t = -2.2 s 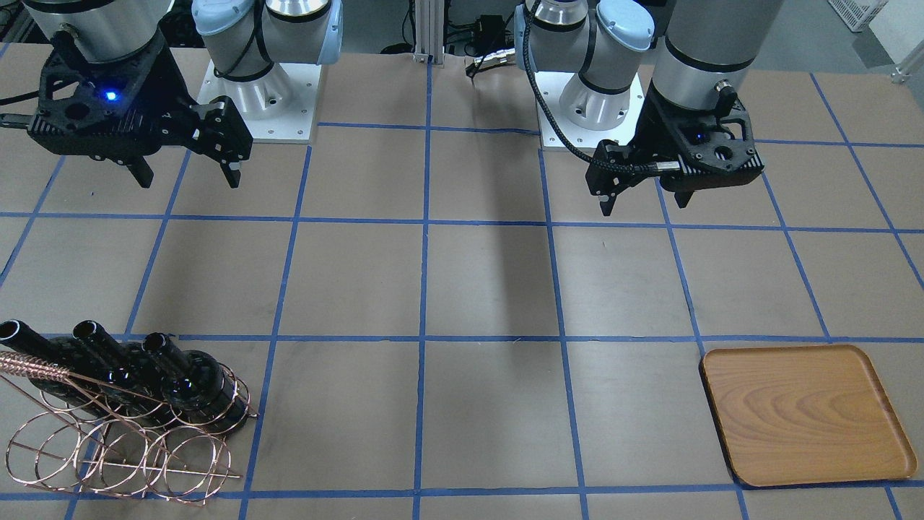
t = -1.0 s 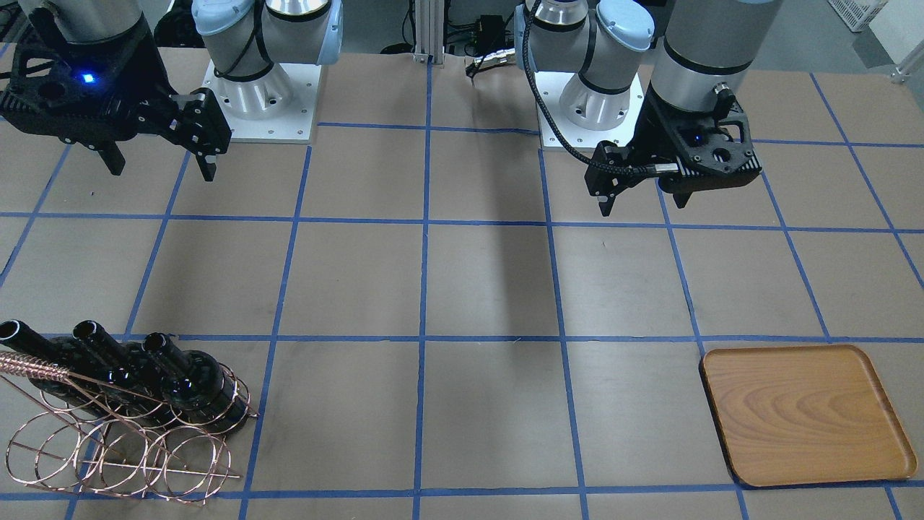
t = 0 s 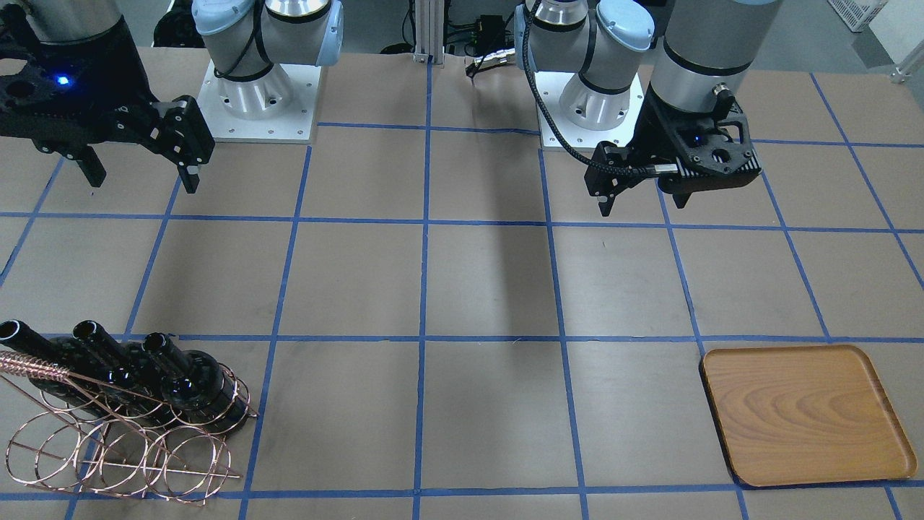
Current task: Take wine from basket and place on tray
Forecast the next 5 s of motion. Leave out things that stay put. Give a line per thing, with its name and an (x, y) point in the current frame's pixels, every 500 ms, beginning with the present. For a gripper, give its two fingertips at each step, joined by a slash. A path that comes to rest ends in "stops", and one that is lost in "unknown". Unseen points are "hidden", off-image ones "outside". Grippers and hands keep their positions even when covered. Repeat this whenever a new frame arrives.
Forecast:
dark wine bottle: (131, 376) (131, 376) (131, 376) (131, 376) (131, 376) (131, 376) (130, 375) (128, 374) (121, 356) (113, 323) (106, 291)
robot's right gripper: (193, 191)/(106, 185) (146, 211)/(60, 202) (136, 274)/(54, 271) (134, 319)/(63, 320) (134, 342)/(73, 343) (129, 345)/(79, 346) (120, 347)/(92, 348) (110, 349)/(82, 350) (98, 347)/(68, 348) (82, 326)/(51, 327) (73, 246)/(40, 246)

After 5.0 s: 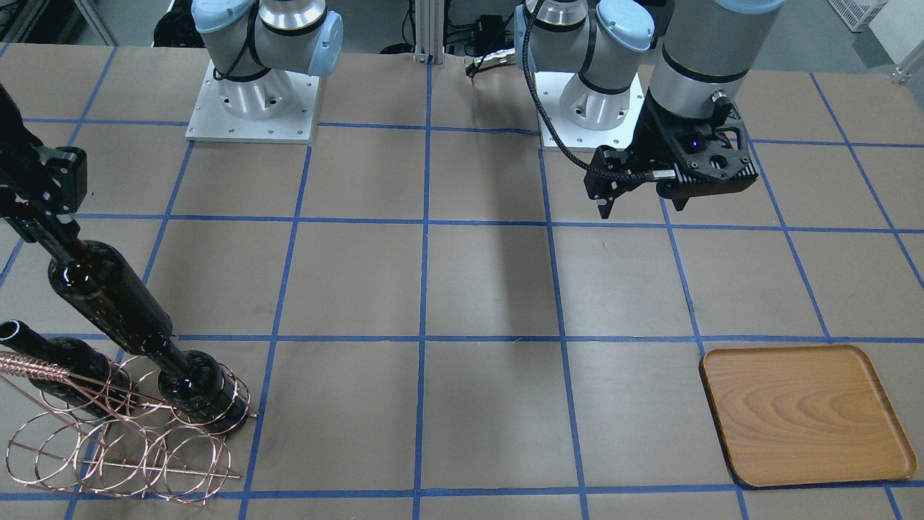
dark wine bottle: (105, 290) (172, 283) (239, 276) (324, 278) (414, 282) (435, 280) (441, 276) stops
robot's right gripper: (73, 244)/(40, 245) (101, 210)/(69, 210) (204, 219)/(175, 218) (351, 237)/(325, 234) (434, 247)/(410, 244) (450, 245)/(428, 241) (456, 241)/(435, 237) (457, 239)/(436, 235) (467, 238)/(429, 232) (460, 227)/(393, 217) (348, 232)/(273, 223)

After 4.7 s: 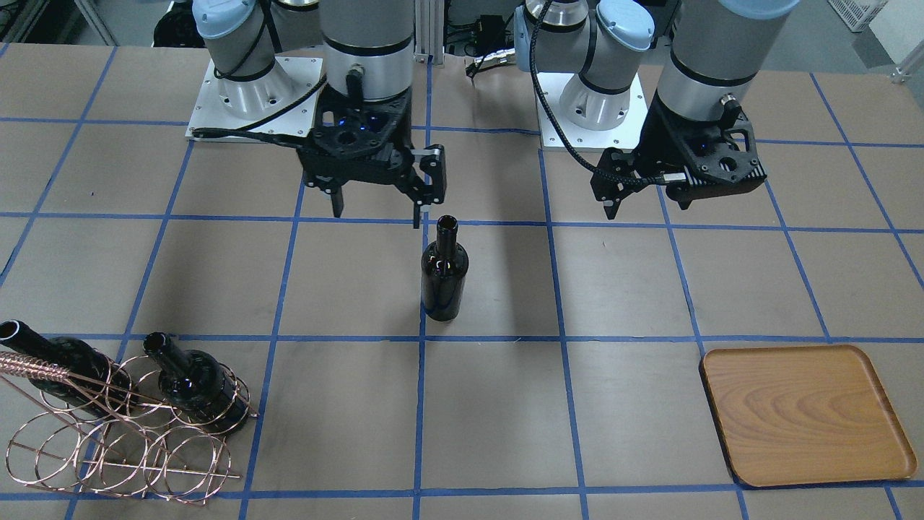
dark wine bottle: (443, 274) (443, 274) (443, 274) (443, 274) (443, 274) (443, 275) (442, 275) (441, 276) (480, 280) (559, 276) (647, 279)
robot's left gripper: (677, 205)/(611, 214) (618, 196)/(552, 206) (520, 186)/(453, 193) (491, 213)/(428, 222) (483, 231)/(425, 244) (471, 238)/(421, 249) (460, 242)/(426, 249) (454, 244)/(434, 248) (483, 241)/(461, 243) (583, 234)/(558, 233) (676, 231)/(651, 230)
robot's right gripper: (414, 226)/(343, 217) (305, 237)/(226, 231) (277, 235)/(198, 234) (268, 223)/(190, 221) stops

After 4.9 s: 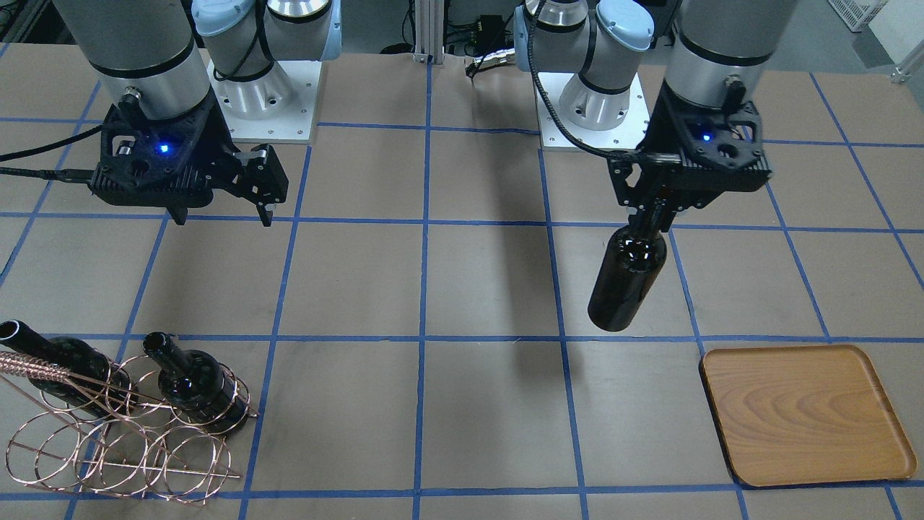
dark wine bottle: (630, 272) (697, 300) (739, 326) (778, 351) (805, 369) (808, 373) (805, 374) (801, 372) stops
robot's left gripper: (657, 227)/(631, 226) (734, 259)/(709, 258) (809, 319)/(785, 318) (852, 337)/(828, 336) (861, 351)/(838, 350) (864, 355)/(843, 355) (862, 356)/(841, 356) (866, 347)/(820, 347) (868, 329)/(802, 325) (803, 294)/(724, 282) (675, 246)/(598, 232)

